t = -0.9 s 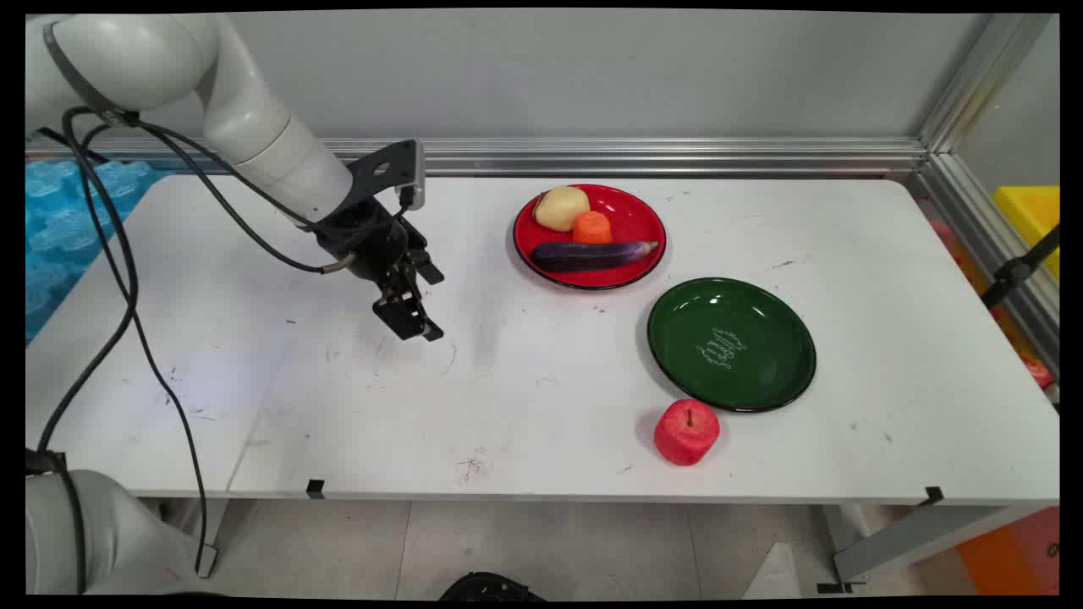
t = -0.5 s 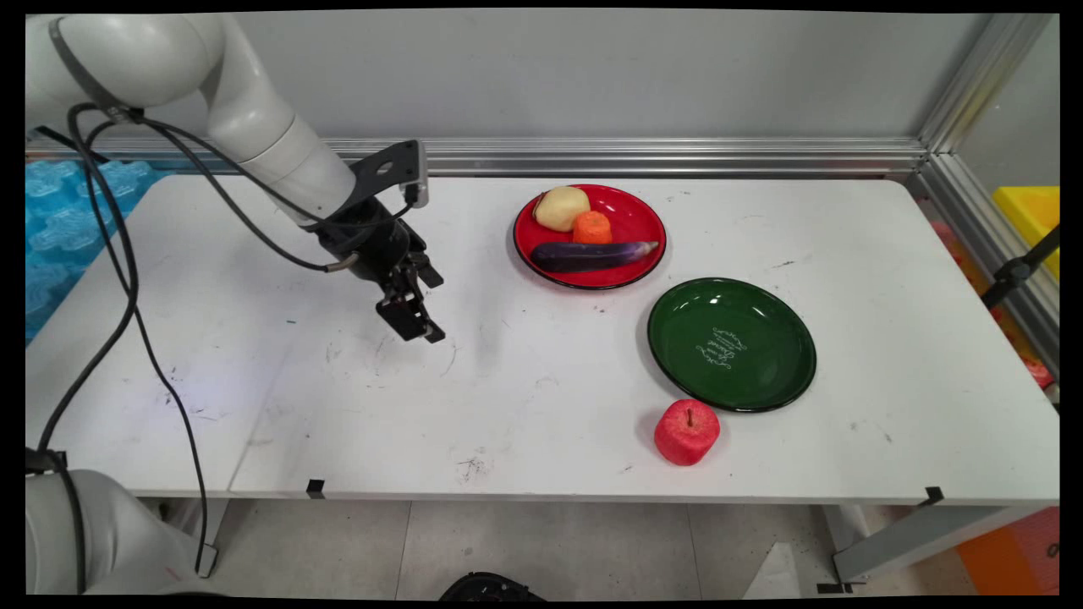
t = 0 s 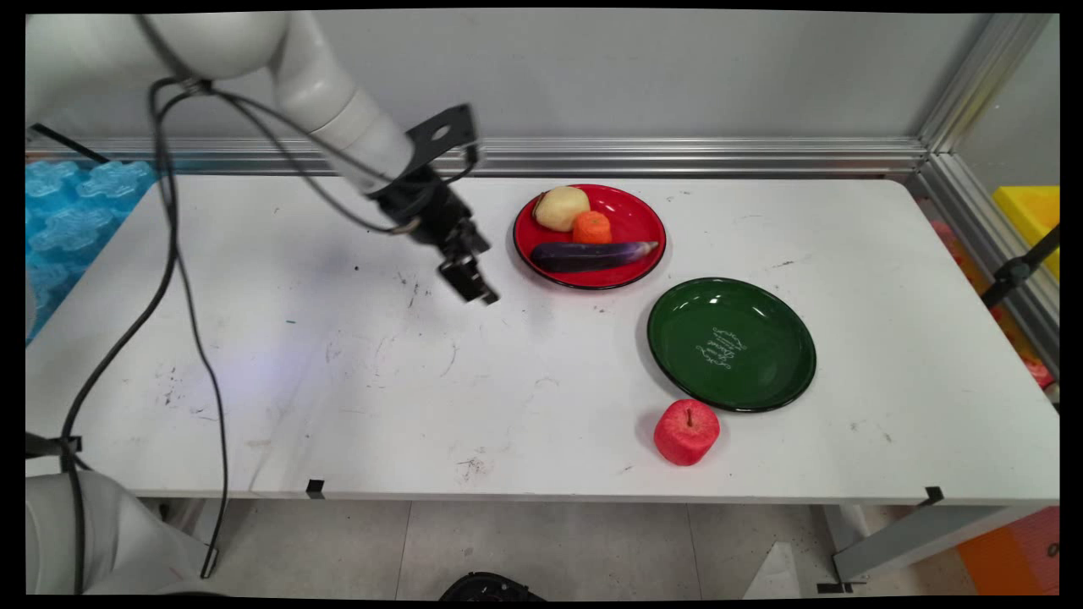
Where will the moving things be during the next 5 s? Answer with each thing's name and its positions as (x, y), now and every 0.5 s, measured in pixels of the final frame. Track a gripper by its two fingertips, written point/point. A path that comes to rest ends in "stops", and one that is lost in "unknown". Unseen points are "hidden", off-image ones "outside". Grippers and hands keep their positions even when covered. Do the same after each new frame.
purple eggplant: (589, 255) (589, 255) (589, 255) (589, 255) (589, 255) (589, 255) (592, 258) (600, 251) (610, 247) (599, 273) (568, 300)
orange carrot piece: (592, 230) (592, 230) (592, 230) (592, 230) (596, 229) (608, 225) (624, 221) stops
black robot gripper: (492, 299)/(484, 247) (548, 255)/(538, 203) (560, 257)/(553, 206) (569, 263)/(566, 212) (575, 269)/(575, 220) (572, 277)/(572, 231) (568, 273)/(569, 248) (575, 263)/(576, 243) (586, 259)/(586, 239) (571, 289)/(572, 266) (537, 317)/(541, 293)

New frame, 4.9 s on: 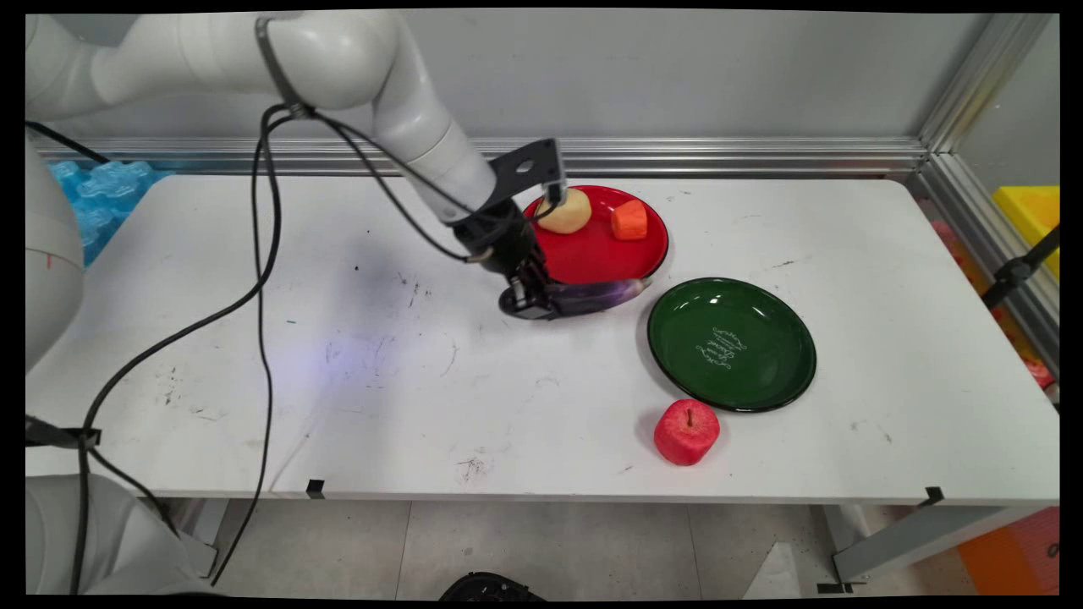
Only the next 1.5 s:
purple eggplant: (570, 298) (554, 318) (541, 335) (538, 342)
black robot gripper: (540, 315)/(543, 291) (522, 333)/(526, 310) (511, 352)/(514, 321) (516, 369)/(520, 313)

